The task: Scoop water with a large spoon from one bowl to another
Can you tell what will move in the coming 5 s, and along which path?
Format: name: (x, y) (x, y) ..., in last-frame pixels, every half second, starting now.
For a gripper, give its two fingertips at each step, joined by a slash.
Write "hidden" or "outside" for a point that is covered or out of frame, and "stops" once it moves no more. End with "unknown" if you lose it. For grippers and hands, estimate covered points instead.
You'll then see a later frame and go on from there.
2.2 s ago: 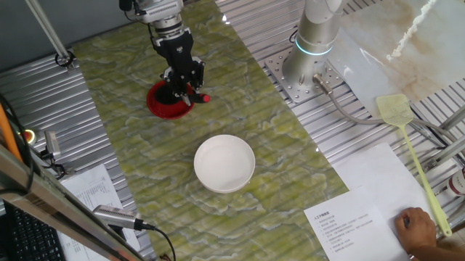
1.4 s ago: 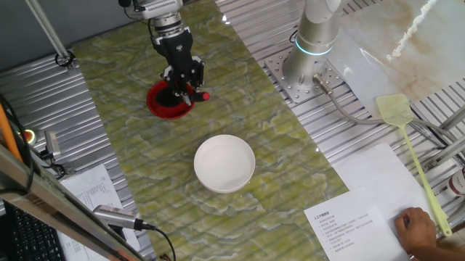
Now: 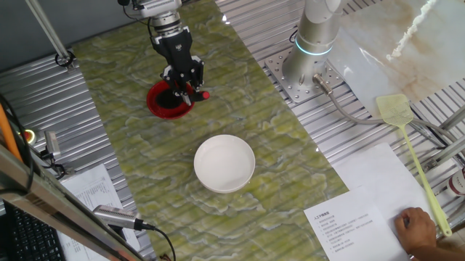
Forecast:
gripper: (197, 101)/(191, 104) (197, 102)/(191, 104) (197, 101)/(191, 104) (197, 101)/(192, 104) (197, 100)/(191, 103) (197, 99)/(191, 101) (196, 97)/(191, 100) (195, 95)/(190, 98) (193, 92)/(187, 95) stops

